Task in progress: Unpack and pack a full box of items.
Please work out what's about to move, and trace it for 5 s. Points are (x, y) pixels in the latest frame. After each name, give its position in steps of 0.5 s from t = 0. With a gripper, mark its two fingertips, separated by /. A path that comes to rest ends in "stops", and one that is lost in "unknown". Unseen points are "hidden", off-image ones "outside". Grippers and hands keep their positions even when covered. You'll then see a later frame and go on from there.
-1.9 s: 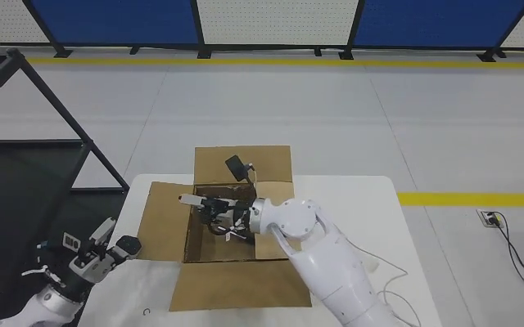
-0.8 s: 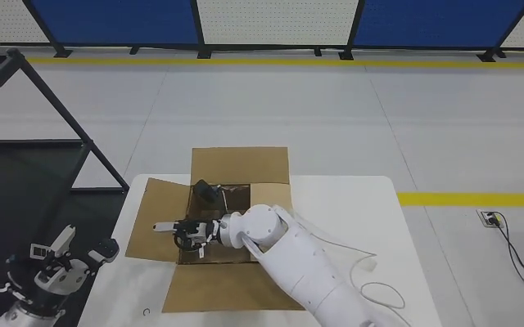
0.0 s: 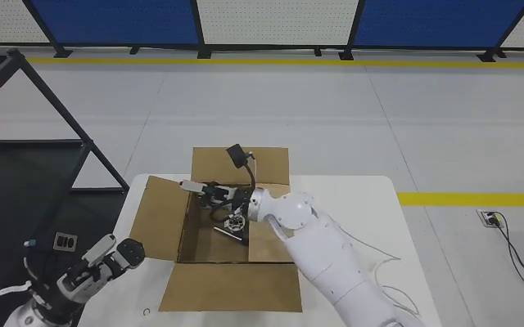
robot's left gripper: (141, 246)/(109, 238) (171, 235)/(161, 218) (201, 236)/(201, 218) (201, 236)/(201, 218) (223, 233)/(237, 215) (233, 229)/(249, 211) (235, 226)/(250, 208) (234, 224)/(249, 205) (230, 233)/(251, 214) (249, 233)/(270, 214) (258, 226)/(277, 209)
robot's right gripper: (182, 183)/(200, 194) (244, 193)/(245, 193) (277, 199)/(265, 195) (277, 199)/(265, 195) (307, 212)/(291, 206) (326, 243)/(327, 253) (321, 247)/(334, 268) (329, 227)/(341, 251) (354, 207)/(351, 227) (365, 214)/(349, 225) (352, 234)/(337, 234)

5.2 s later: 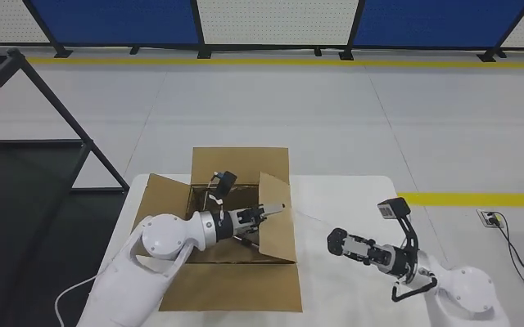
robot's left gripper: (264, 221)/(283, 205) (293, 209)/(315, 190) (308, 212)/(333, 192) (307, 205)/(330, 185) (250, 183)/(250, 163) (250, 183)/(249, 164) (221, 174)/(209, 156) (172, 189)/(152, 168) (167, 197)/(145, 175) (153, 214)/(128, 188) (159, 218)/(138, 190)
robot's right gripper: (345, 244)/(328, 237) (339, 272)/(320, 250) (333, 253)/(321, 241) (323, 236)/(324, 238) (323, 225)/(324, 231) (323, 222)/(323, 227) (322, 224)/(324, 231) (320, 219)/(325, 229) (317, 221)/(323, 231) (317, 219)/(323, 231) (308, 225)/(319, 240)

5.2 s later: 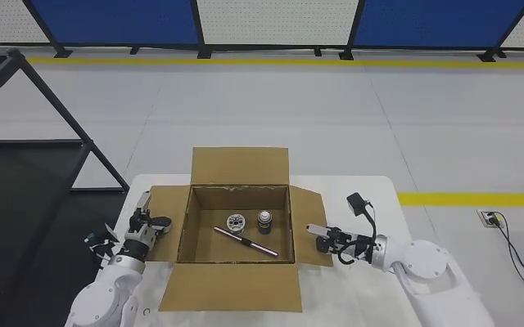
robot's left gripper: (164, 221)/(146, 191) (168, 223)/(152, 193) (155, 208)/(128, 182) (147, 199)/(109, 177) (150, 202)/(108, 178) (134, 211)/(78, 186) (135, 212)/(79, 187) (134, 213)/(71, 188) (139, 217)/(77, 191) stops
robot's right gripper: (308, 226)/(319, 241) (306, 228)/(318, 242) (306, 217)/(315, 224) (298, 214)/(306, 220) (268, 225)/(296, 215) (239, 222)/(278, 202) (234, 220)/(274, 203) (234, 236)/(271, 210) (240, 230)/(277, 207) (244, 229)/(276, 212) (250, 217)/(260, 211)

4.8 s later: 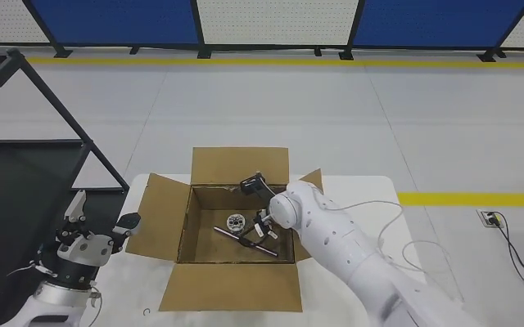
blue spray can: (264, 221) (254, 215) (253, 217) (267, 220) (291, 219) (336, 221) (381, 226) (385, 235) (391, 248) (397, 261) (396, 263)
robot's right gripper: (254, 221)/(265, 215) (238, 211)/(248, 203) (247, 228)/(258, 216) (250, 228)/(261, 215) (253, 228)/(265, 213) (329, 219)/(344, 208) (372, 223)/(387, 218) (384, 238)/(399, 235) (390, 255)/(404, 256) stops

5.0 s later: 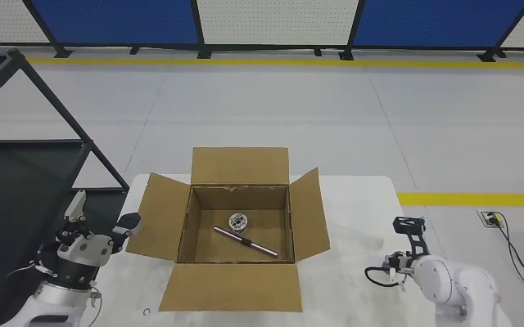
robot's left gripper: (139, 217)/(77, 191) (139, 217)/(77, 191) (139, 217)/(77, 191) (139, 217)/(77, 191) (139, 217)/(77, 191) (119, 216)/(51, 192) (115, 219)/(44, 197) (114, 218)/(44, 195) (102, 220)/(31, 197) (106, 221)/(37, 198) (110, 222)/(42, 198)
robot's right gripper: (389, 258)/(403, 259) (385, 258)/(407, 261) (378, 250)/(429, 257) (391, 234)/(451, 234) (384, 233)/(442, 231) (333, 218)/(388, 190) (302, 205)/(354, 173) (287, 209)/(336, 172) (243, 209)/(280, 169) (224, 225)/(258, 188) (223, 230)/(256, 193)

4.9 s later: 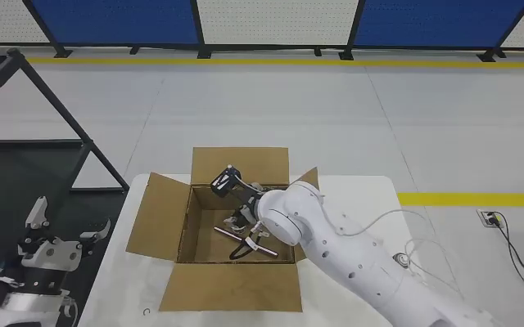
round metal part: (238, 222) (238, 222) (238, 222) (238, 222) (238, 222) (238, 222) (238, 222) (237, 222) (237, 219) (237, 214) (235, 210)
robot's right gripper: (224, 225)/(257, 188) (220, 241)/(249, 205) (217, 235)/(250, 207) (219, 236)/(253, 210) (220, 236)/(255, 211) (215, 237)/(251, 212) (221, 236)/(255, 215) (227, 229)/(246, 219) (228, 225)/(245, 216) (229, 218)/(245, 208) (227, 217)/(242, 206)

